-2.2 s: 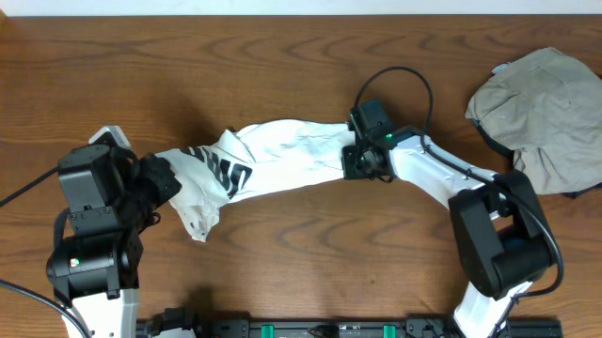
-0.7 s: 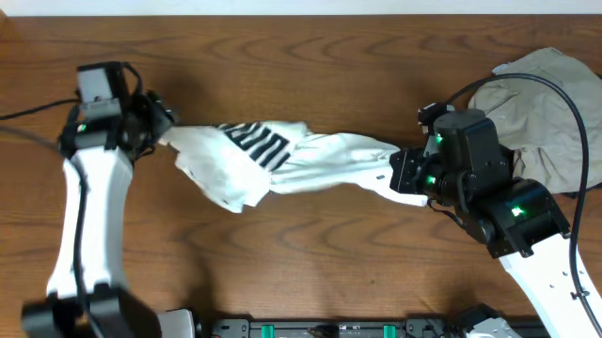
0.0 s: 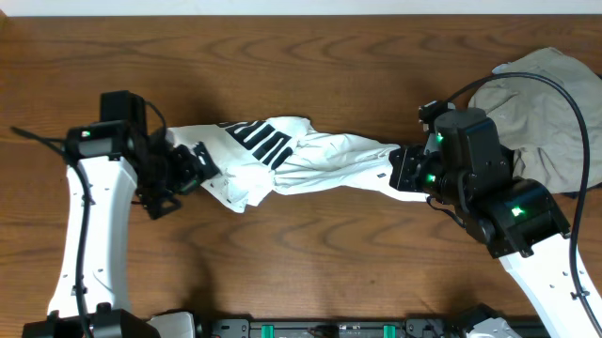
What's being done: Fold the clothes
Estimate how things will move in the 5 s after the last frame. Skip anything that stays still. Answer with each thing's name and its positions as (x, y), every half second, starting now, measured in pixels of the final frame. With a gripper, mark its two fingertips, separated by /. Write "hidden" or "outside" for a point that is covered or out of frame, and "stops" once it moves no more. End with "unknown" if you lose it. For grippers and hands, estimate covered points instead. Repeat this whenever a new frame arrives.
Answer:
white t-shirt with black print: (280, 162) (277, 162) (277, 162) (277, 162) (277, 162) (285, 161) (291, 159) (292, 158) (292, 158) (287, 157) (282, 156)
robot's left gripper: (188, 200)/(225, 173) (224, 226)/(255, 201) (226, 222)/(252, 191) (228, 213)/(253, 183) (234, 198)/(247, 182) (246, 184)/(247, 184) (199, 115)/(200, 114) (142, 127)/(150, 118) (146, 119)/(167, 101) (246, 176)/(269, 162) (261, 193)/(282, 171)
robot's right gripper: (391, 155)/(391, 155) (391, 154)/(391, 154) (391, 154)/(391, 154) (391, 154)/(391, 154) (391, 154)/(391, 154) (392, 155)/(392, 155) (398, 169)/(398, 169) (398, 171)/(398, 171) (399, 174)/(399, 174) (399, 168)/(399, 168) (399, 168)/(399, 168)

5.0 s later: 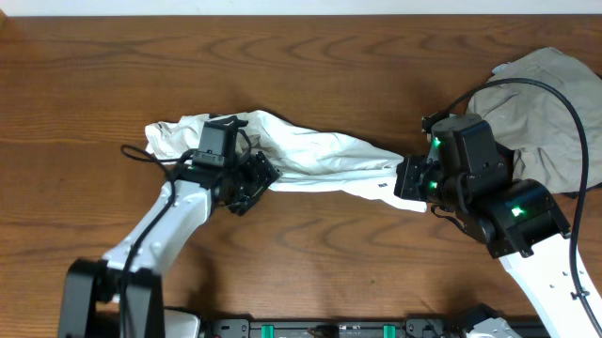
white t-shirt with black print: (282, 156) (282, 156) (292, 161) (298, 177) (293, 188) (309, 189) (325, 189) (334, 190) stops
robot's left gripper: (261, 193)/(282, 171) (262, 177)/(275, 161) (261, 173)/(261, 173) (223, 164)/(224, 164) (198, 174)/(199, 174) (196, 180)/(206, 176) (232, 190)/(245, 185) (212, 198)/(259, 182) (211, 235)/(260, 220) (229, 272)/(267, 247) (239, 290)/(274, 265)
robot's right gripper: (399, 168)/(399, 168) (400, 169)/(400, 169) (401, 170)/(401, 170) (421, 162)/(421, 162) (423, 150)/(423, 150) (456, 140)/(456, 140) (473, 136)/(473, 136) (464, 133)/(493, 144) (462, 146)/(514, 169) (471, 143)/(521, 169) (467, 143)/(518, 167)

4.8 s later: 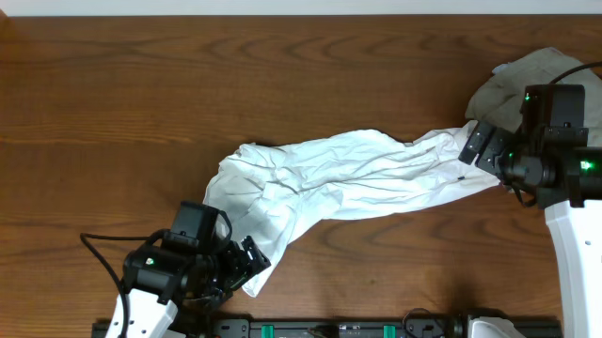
white t-shirt with black print: (334, 190) (334, 190) (334, 190) (334, 190) (334, 190) (335, 188) (339, 182) (332, 176) (303, 176) (276, 179) (276, 179)
robot's left gripper: (237, 289)/(272, 262) (241, 289)/(277, 267) (254, 283)/(291, 267) (267, 280)/(282, 273) (258, 280)/(278, 273) (267, 277)/(270, 275) (261, 225)/(262, 224) (187, 184)/(188, 184) (154, 189)/(154, 188) (128, 198)/(129, 197) (128, 198)/(129, 197)
robot's right gripper: (469, 144)/(520, 168) (466, 142)/(516, 166) (466, 142)/(516, 166) (465, 142)/(516, 166) (465, 142)/(515, 166) (465, 142)/(515, 166) (462, 143)/(512, 166) (453, 145)/(501, 167) (420, 164)/(464, 179) (409, 173)/(454, 185) (387, 183)/(428, 191)

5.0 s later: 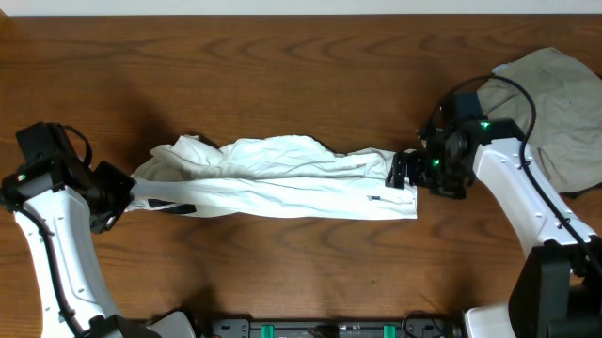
white t-shirt with black print: (276, 179) (276, 179) (276, 179) (276, 179) (276, 179) (277, 178) (272, 173) (269, 174) (274, 178) (277, 161) (281, 69)
robot's left gripper: (128, 198)/(129, 197) (128, 198)/(129, 197) (128, 198)/(129, 197) (128, 198)/(129, 197) (128, 198)/(129, 197) (142, 192)/(143, 191) (121, 171)/(122, 170) (110, 172)/(111, 172) (128, 180)/(129, 179) (71, 55)/(73, 54) outside
robot's right gripper: (387, 183)/(428, 191) (377, 188)/(414, 197) (376, 186)/(412, 196) (373, 178)/(407, 191) (381, 179)/(392, 185) (387, 171)/(387, 171) (409, 136)/(409, 136) (462, 107)/(462, 107) (495, 105)/(495, 105) (499, 30)/(499, 30) outside

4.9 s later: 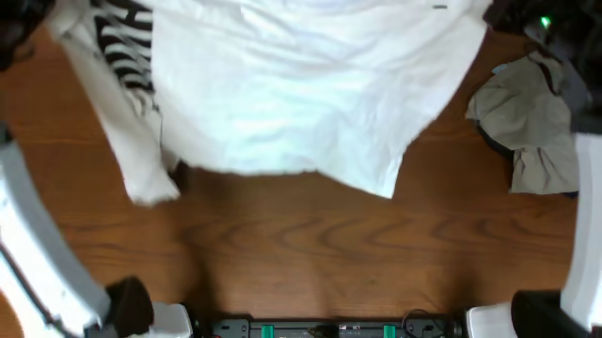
white t-shirt with black print: (273, 80) (315, 23) (300, 75) (284, 126) (279, 141) (274, 154) (268, 167) stops
robot's left gripper: outside outside (167, 50)/(168, 49) (174, 103)/(175, 103) (167, 151)/(169, 150) (181, 226)/(191, 220) (159, 229)/(192, 209) (163, 202)/(194, 184) (176, 184)/(203, 167) stops
robot's right gripper: outside outside (449, 50)/(449, 50) (420, 121)/(420, 121) (397, 143)/(397, 143) (383, 175)/(388, 175) (364, 161)/(412, 158) (370, 155)/(413, 156) (367, 159)/(406, 162) (366, 168)/(398, 172) (387, 180)/(387, 180)

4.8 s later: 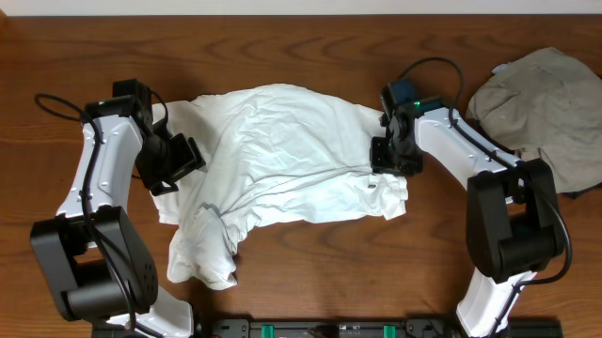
white t-shirt with black print: (268, 167) (273, 172) (279, 177) (284, 181) (284, 181) (284, 181) (284, 181) (284, 179) (287, 170) (295, 166) (299, 166)
robot's left gripper: (180, 185)/(206, 168) (180, 183)/(206, 166) (180, 182)/(206, 166) (180, 182)/(206, 165) (180, 182)/(206, 165) (180, 182)/(206, 165) (180, 182)/(206, 165) (180, 182)/(206, 165) (180, 170)/(205, 153) (205, 150)/(228, 137) (211, 153)/(234, 141)
robot's right gripper: (375, 172)/(388, 173) (400, 188)/(400, 188) (418, 214)/(418, 214) (391, 229)/(411, 226) (411, 166)/(416, 166) (414, 162)/(414, 162) (408, 160)/(408, 160) (405, 148)/(405, 148) (410, 114)/(410, 114) (439, 104)/(439, 104) (440, 105)/(440, 105)

